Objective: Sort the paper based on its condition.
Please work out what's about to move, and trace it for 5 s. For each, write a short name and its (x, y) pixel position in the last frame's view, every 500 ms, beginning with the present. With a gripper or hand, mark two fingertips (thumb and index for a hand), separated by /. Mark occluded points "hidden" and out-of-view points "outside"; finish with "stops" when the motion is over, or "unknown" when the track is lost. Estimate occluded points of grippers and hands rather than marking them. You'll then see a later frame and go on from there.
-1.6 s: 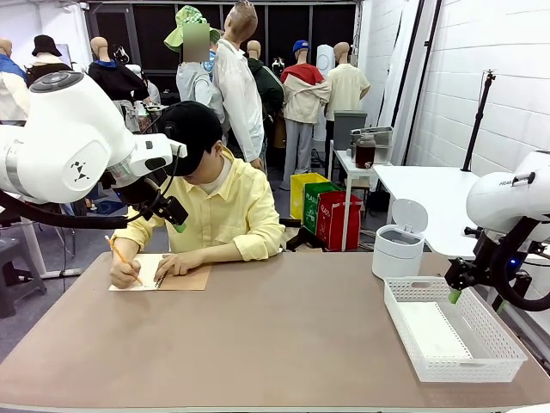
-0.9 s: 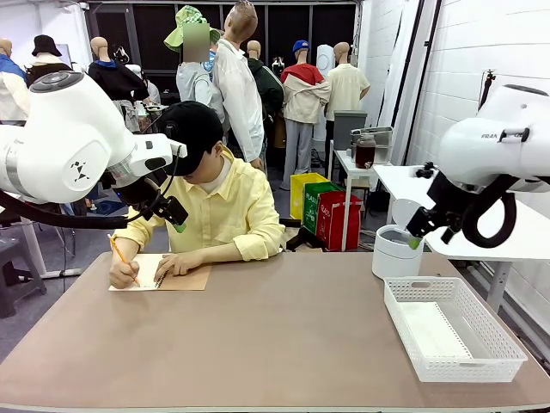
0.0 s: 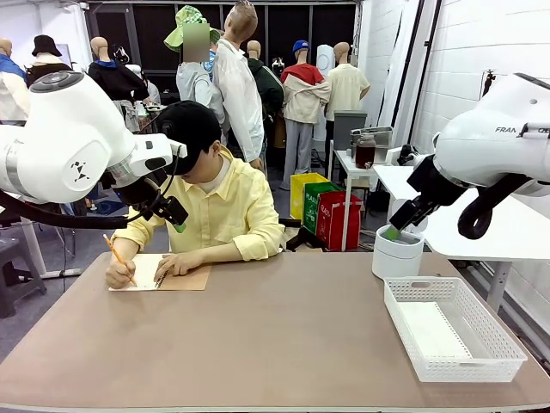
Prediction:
orange pencil: (120, 261) (117, 260) (113, 260) (111, 259) (109, 259) (107, 258) (122, 259) (167, 265) (203, 274) (215, 278) (217, 279)
hand on the left: (133, 271)/(130, 279) (129, 271)/(126, 279) (126, 271)/(122, 279) (123, 271)/(118, 279) (120, 271)/(115, 279) (116, 272)/(111, 279) (124, 268)/(118, 275) (142, 268)/(133, 279) (148, 274)/(135, 290) (153, 270)/(146, 281) (153, 272)/(144, 284)
hand on the right: (162, 256)/(155, 280) (162, 256)/(155, 280) (162, 256)/(155, 280) (162, 256)/(155, 280) (162, 256)/(155, 280) (162, 256)/(155, 280) (162, 252)/(156, 274) (175, 253)/(175, 267) (198, 264)/(204, 270) (203, 264)/(217, 267) (175, 267)/(181, 274)
robot's right gripper: (414, 226)/(390, 237) (389, 201)/(369, 217) (377, 178)/(360, 199) stops

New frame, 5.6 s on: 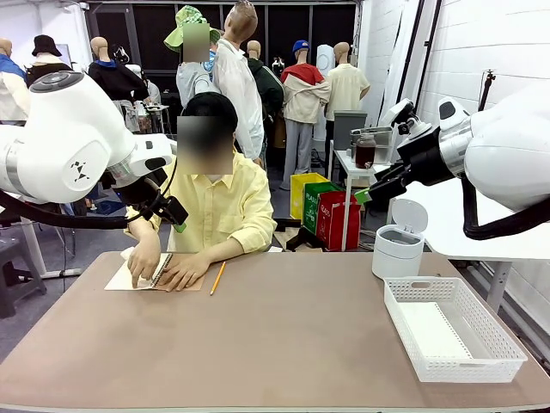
white notebook paper sheet: (144, 266) (155, 254) (165, 243) (171, 239) (168, 241) (175, 242) (187, 237) (198, 233) (209, 237) (211, 241) (204, 237)
hand on the left: (150, 274)/(135, 287) (173, 255)/(163, 268) (193, 237)/(188, 250) (195, 229)/(189, 240) (174, 238)/(157, 253) (175, 238)/(171, 247) (188, 238)/(187, 246) (200, 238)/(202, 244) (205, 236)/(208, 244) (204, 238)/(207, 248) (200, 233)/(206, 247)
hand on the right: (164, 270)/(160, 284) (164, 271)/(160, 284) (164, 272)/(160, 285) (164, 272)/(160, 285) (164, 272)/(160, 285) (168, 268)/(164, 281) (189, 251)/(183, 262) (209, 234)/(203, 244) (223, 238)/(219, 244) (220, 236)/(221, 243) (209, 231)/(205, 231)

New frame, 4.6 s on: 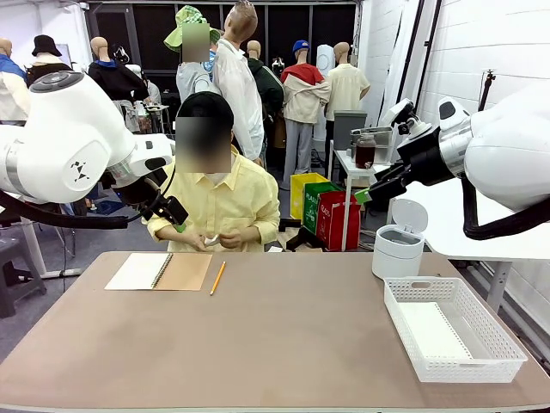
white notebook paper sheet: (211, 241) (203, 237) (194, 229) (194, 228) (191, 229) (190, 230) (189, 229) (188, 230) (191, 228) (214, 260) (235, 300)
hand on the left: (204, 238)/(206, 250) (199, 232)/(206, 247) (194, 224)/(201, 239) (194, 223)/(206, 239) (191, 225)/(203, 237) (190, 225)/(202, 238) (189, 226)/(199, 239) (187, 227)/(198, 239) (188, 228)/(202, 241) (182, 232)/(190, 245) (175, 234)/(176, 245)
hand on the right: (219, 235)/(220, 242) (207, 230)/(201, 229) (196, 223)/(191, 227) (196, 216)/(186, 223) (193, 218)/(184, 225) (196, 214)/(184, 223) (197, 214)/(187, 221) (197, 216)/(186, 220) (197, 212)/(185, 219) (209, 248)/(206, 259) (223, 283)/(228, 295)

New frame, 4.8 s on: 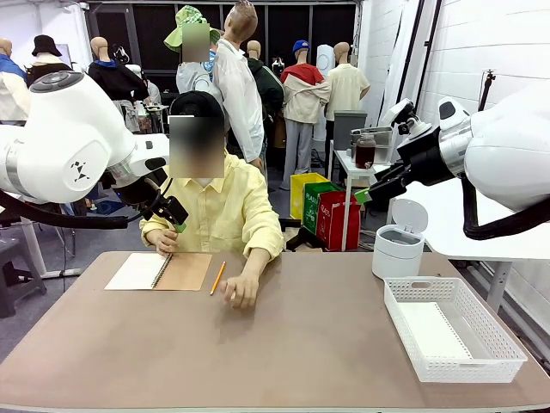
white notebook paper sheet: (235, 295) (236, 307) (237, 320) (237, 327) stops
orange pencil: (217, 279) (217, 279) (217, 279) (217, 279) (217, 279) (174, 237) (135, 246) (126, 258) (133, 262) stops
hand on the left: (176, 235)/(176, 246) (174, 232)/(175, 244) (171, 229)/(174, 241) (169, 227)/(174, 240) (169, 225)/(174, 239) (171, 232)/(176, 241) (143, 247)/(141, 255) (147, 266)/(147, 274) (148, 272)/(147, 280) (148, 273)/(144, 280) (146, 274)/(142, 281)
hand on the right: (222, 288)/(226, 301) (224, 274)/(231, 286) (226, 260)/(236, 271) (225, 255)/(236, 263) (222, 263)/(229, 268) (185, 231)/(188, 237) (162, 250)/(161, 264) (160, 256)/(151, 279) stops
robot's right gripper: (377, 180)/(358, 197) (377, 180)/(358, 197) (375, 180)/(356, 198) (351, 190)/(337, 210) (322, 206)/(314, 228) (323, 203)/(314, 226) (314, 214)/(307, 238) (284, 241)/(284, 266) (271, 259)/(273, 282) (271, 258)/(272, 281) (265, 270)/(266, 293)

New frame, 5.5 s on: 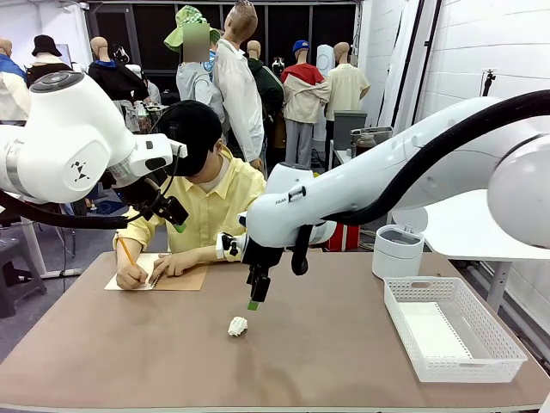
white notebook paper sheet: (237, 327) (237, 327) (237, 327) (237, 327) (237, 327) (237, 327) (239, 314) (276, 277) (317, 251) (344, 241) (372, 231)
orange pencil: (130, 259) (126, 262) (126, 262) (126, 262) (124, 261) (122, 260) (118, 259) (114, 259) stops
hand on the left: (145, 274)/(139, 280) (142, 274)/(139, 281) (141, 274)/(138, 281) (140, 274)/(137, 281) (139, 274)/(135, 280) (137, 274)/(132, 280) (134, 274)/(128, 279) (132, 273)/(126, 279) stops
robot's right gripper: (250, 286)/(251, 310) (242, 299)/(242, 323) (239, 311)/(238, 334) (239, 314)/(239, 337) (238, 315)/(238, 338) (235, 325)/(235, 339) (235, 327)/(235, 334) (272, 277)/(270, 283) (335, 251)/(332, 257) (334, 252)/(331, 258) (376, 233)/(371, 238)

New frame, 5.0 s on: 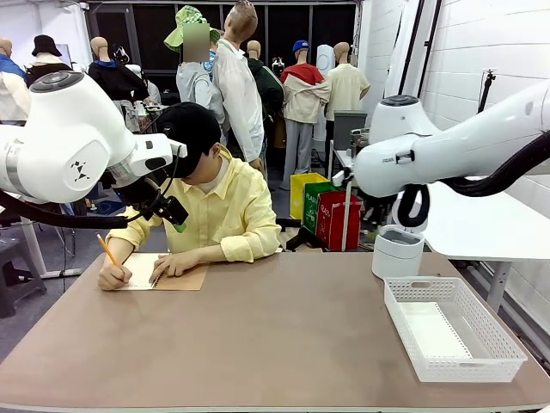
white notebook paper sheet: (372, 231) (400, 231) (400, 226) (400, 227) (400, 229) (400, 231) hidden hidden hidden hidden hidden
orange pencil: (113, 259) (110, 258) (109, 258) (106, 257) (107, 257) (103, 257) (104, 257) (101, 256) (101, 254) (110, 255) (123, 256)
hand on the left: (130, 274)/(124, 279) (127, 273)/(121, 279) (126, 274)/(119, 279) (122, 274)/(115, 279) (123, 274)/(117, 279) (119, 274)/(113, 279) (118, 274)/(112, 279) (115, 273)/(108, 278) (114, 271)/(108, 276) (117, 264)/(110, 270) (120, 257)/(113, 264)
hand on the right: (159, 256)/(150, 281) (159, 256)/(150, 281) (159, 256)/(150, 281) (159, 256)/(150, 281) (159, 256)/(150, 281) (159, 256)/(150, 281) (159, 256)/(150, 281) (159, 256)/(150, 281) (159, 256)/(150, 281) (159, 251)/(151, 276) (159, 245)/(153, 269)
robot's right gripper: (376, 233)/(371, 238) (407, 230)/(401, 235) (407, 224)/(401, 229) (406, 227)/(401, 233) (406, 228)/(401, 233) (405, 228)/(399, 235) (409, 220)/(395, 236) (409, 217)/(393, 235) stops

